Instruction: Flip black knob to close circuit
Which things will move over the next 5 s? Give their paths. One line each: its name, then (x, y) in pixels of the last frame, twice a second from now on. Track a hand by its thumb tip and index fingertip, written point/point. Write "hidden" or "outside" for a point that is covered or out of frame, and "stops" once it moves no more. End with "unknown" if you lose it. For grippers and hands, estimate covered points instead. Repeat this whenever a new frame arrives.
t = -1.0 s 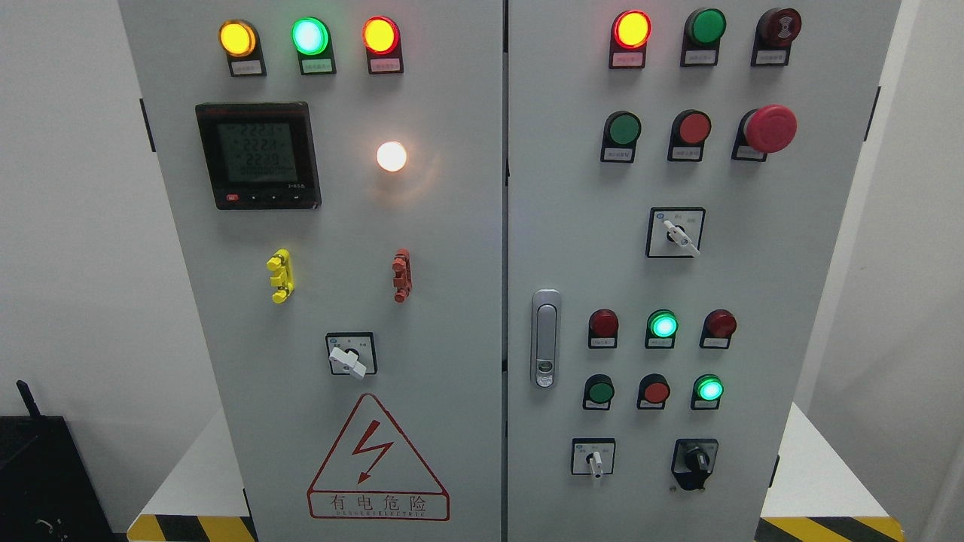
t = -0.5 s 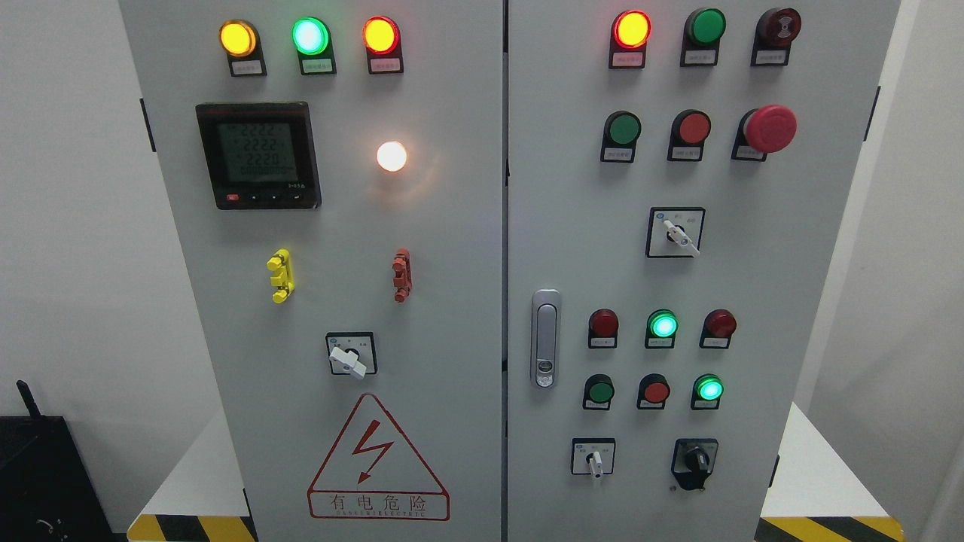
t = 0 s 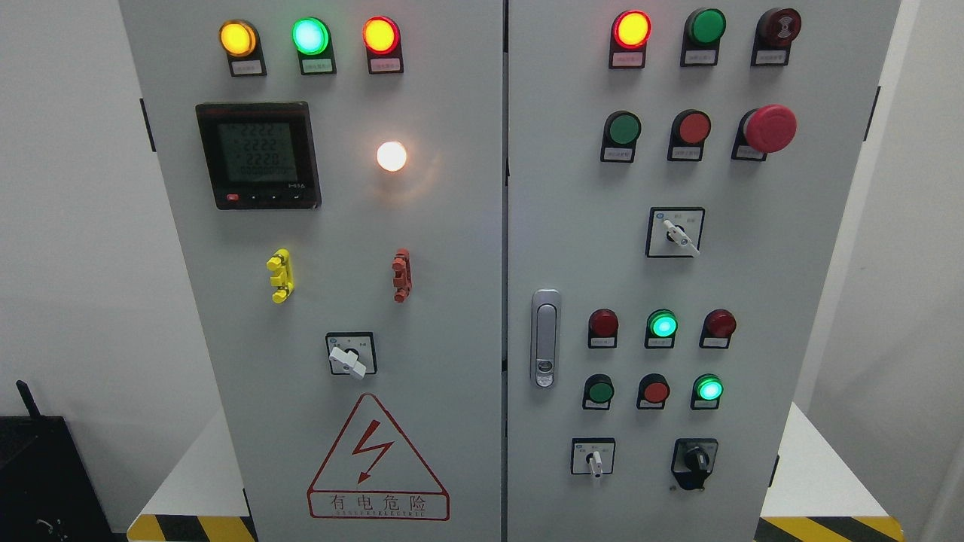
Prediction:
right robot hand: outside outside outside outside outside (679, 533)/(755, 506) (668, 510)/(740, 484) (665, 496)/(734, 473) (680, 496)/(753, 475) (693, 487)/(764, 469) (696, 485)/(767, 467)

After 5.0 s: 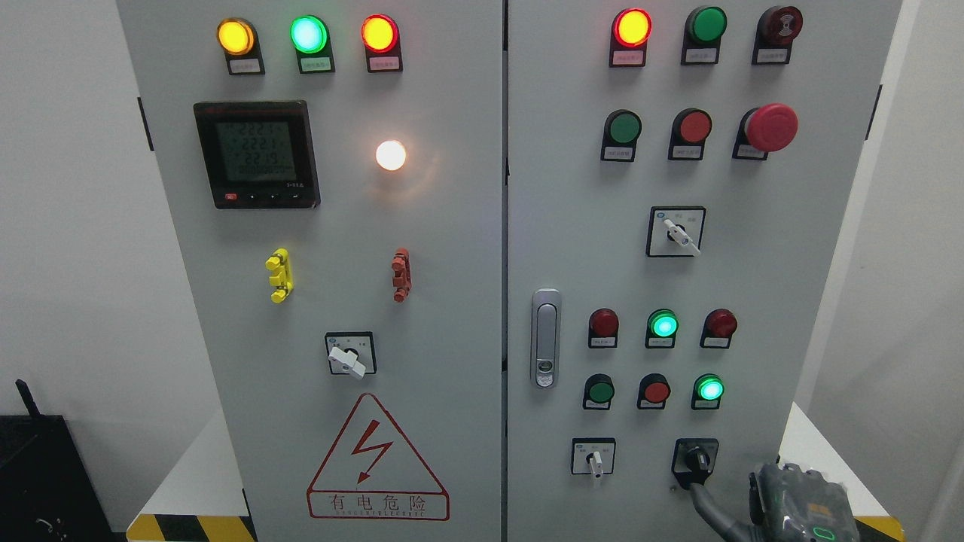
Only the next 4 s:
right robot hand: (696, 485)/(767, 467) (685, 476)/(761, 458) (679, 467)/(759, 453) (687, 475)/(763, 457) (696, 480)/(771, 459) (697, 482)/(771, 462) (689, 482)/(764, 468) (678, 486)/(755, 476) outside

